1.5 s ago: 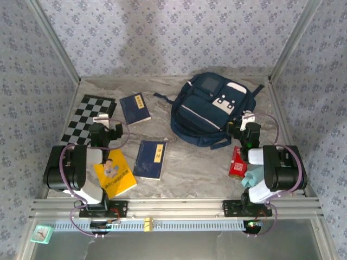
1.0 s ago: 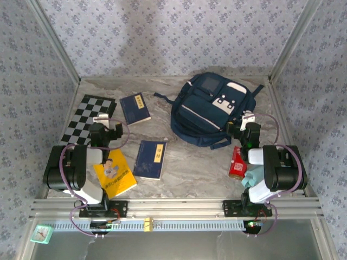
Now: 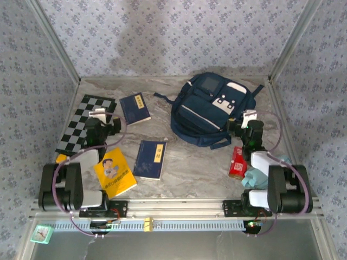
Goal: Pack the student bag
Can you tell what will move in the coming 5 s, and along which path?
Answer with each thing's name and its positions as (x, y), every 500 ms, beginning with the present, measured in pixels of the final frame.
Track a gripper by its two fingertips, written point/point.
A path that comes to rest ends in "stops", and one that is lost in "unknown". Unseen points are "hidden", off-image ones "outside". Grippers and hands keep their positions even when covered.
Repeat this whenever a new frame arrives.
navy backpack: (210, 109) (210, 109) (210, 109) (210, 109) (201, 109) (196, 109) (198, 109) (202, 108) (206, 107) stops
robot's left gripper: (96, 120)/(115, 118) (88, 127)/(104, 116) (107, 131)/(121, 121) (130, 132)/(145, 125) (139, 131)/(154, 125) (145, 131)/(160, 125) (165, 138)/(180, 132) (164, 136)/(180, 130) (165, 125)/(181, 120) (162, 118)/(178, 115) (179, 136)/(195, 138)
robot's right gripper: (233, 120)/(252, 120) (247, 118)/(263, 129) (227, 126)/(241, 138) (218, 127)/(231, 138) (210, 127)/(215, 131) (200, 126)/(211, 134) (220, 129)/(229, 137) (218, 123)/(223, 127) (223, 118)/(224, 118) (223, 129)/(223, 130) (222, 131)/(222, 131)

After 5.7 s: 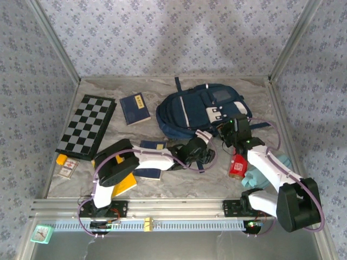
robot's left gripper: (200, 144)/(212, 150) (201, 136)/(210, 139) (205, 136)/(205, 136) (202, 137)/(202, 137) (201, 137)/(207, 140) (202, 130)/(214, 133) (202, 127)/(202, 127) (199, 132)/(200, 132) (201, 134)/(206, 137) (203, 128)/(212, 130) (205, 126)/(205, 126)
robot's right gripper: (219, 128)/(219, 129) (218, 128)/(218, 128) (219, 127)/(219, 127) (222, 125)/(222, 126) (222, 124)/(222, 124) (219, 122)/(219, 123) (219, 121)/(219, 121) (222, 121)/(222, 121) (222, 121)/(222, 121) (218, 120)/(218, 120) (218, 119)/(218, 119)

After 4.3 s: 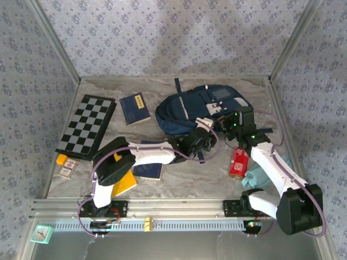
navy backpack: (202, 109) (202, 109) (201, 109) (201, 109) (198, 108) (195, 107) (196, 107) (197, 108) (200, 109) stops
robot's left gripper: (205, 131)/(214, 134) (204, 125)/(206, 125) (202, 128)/(202, 128) (197, 129)/(197, 129) (190, 134)/(190, 134) (195, 134)/(195, 134) (197, 137)/(197, 137) (199, 138)/(199, 138) (187, 140)/(187, 140) (191, 140)/(192, 140) (194, 141)/(195, 141)
robot's right gripper: (220, 121)/(220, 121) (218, 119)/(218, 119) (218, 120)/(218, 120) (220, 120)/(220, 120) (223, 116)/(223, 116) (228, 107)/(233, 116) (209, 125)/(214, 135) (210, 128)/(210, 128) (219, 119)/(220, 120) (215, 120)/(222, 131) (205, 129)/(209, 137)

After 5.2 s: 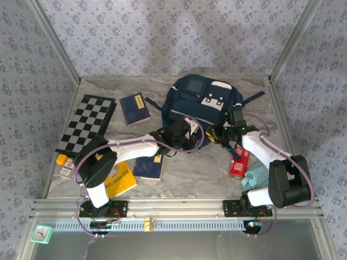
robot's left gripper: (195, 141)/(195, 141) (188, 143)/(188, 144) (181, 138)/(181, 138) (187, 140)/(187, 140) (192, 141)/(192, 141) (194, 141)/(194, 141) (180, 129)/(180, 129) (173, 120)/(173, 120) (169, 117)/(169, 117) (156, 123)/(164, 123) (121, 143)/(137, 137)
robot's right gripper: (208, 133)/(210, 136) (215, 134)/(215, 134) (220, 121)/(220, 121) (209, 130)/(217, 139) (200, 129)/(206, 140) (205, 135)/(205, 135) (218, 130)/(218, 130) (221, 130)/(221, 131) (213, 133)/(213, 133) (209, 128)/(218, 137) (183, 142)/(197, 145)

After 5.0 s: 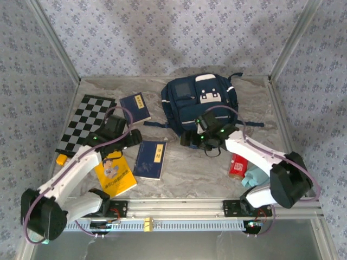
yellow book: (114, 173) (119, 172) (124, 171) (129, 170) (134, 168) (133, 169) (132, 170) (130, 170) (129, 170) (129, 169) (128, 160)
dark blue notebook: (150, 160) (152, 158) (153, 157) (157, 155) (161, 154) stops
robot's left gripper: (121, 143)/(138, 137) (94, 169)/(110, 155) (101, 179)/(115, 164) (117, 170)/(130, 157) (110, 168)/(121, 157) (106, 171)/(117, 160) (108, 173)/(115, 163) (113, 172)/(118, 165) (112, 173)/(117, 166) (112, 173)/(117, 166) (110, 166)/(117, 157)
robot's right gripper: (183, 142)/(197, 145) (168, 148)/(182, 148) (169, 148)/(183, 148) (173, 145)/(186, 146) (145, 155)/(155, 155) (137, 160)/(147, 159) (133, 162)/(143, 160) (132, 165)/(143, 163) (128, 161)/(138, 160) (127, 160)/(132, 160) (130, 157)/(130, 157)

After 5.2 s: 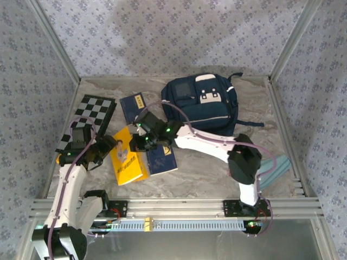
yellow book: (127, 156) (151, 127) (167, 113) (171, 111) (176, 109) (180, 105) (184, 102) (185, 102) (198, 107) (231, 116) (240, 119)
robot's left gripper: (106, 153)/(114, 143) (114, 136)/(123, 126) (143, 127)/(151, 123) (160, 125)/(164, 124) (165, 122)/(166, 121) (171, 117)/(172, 116) (175, 113)/(176, 112) (174, 114)/(175, 114) (173, 118)/(178, 118) (184, 120)/(192, 127) (196, 121)/(203, 133)
robot's right gripper: (131, 149)/(132, 148) (158, 123)/(158, 123) (178, 110)/(178, 110) (183, 106)/(183, 106) (188, 106)/(188, 106) (188, 112)/(195, 119) (188, 109)/(193, 118) (192, 114)/(194, 118) (202, 118)/(203, 119) (234, 126)/(235, 128) (243, 131)/(244, 132)

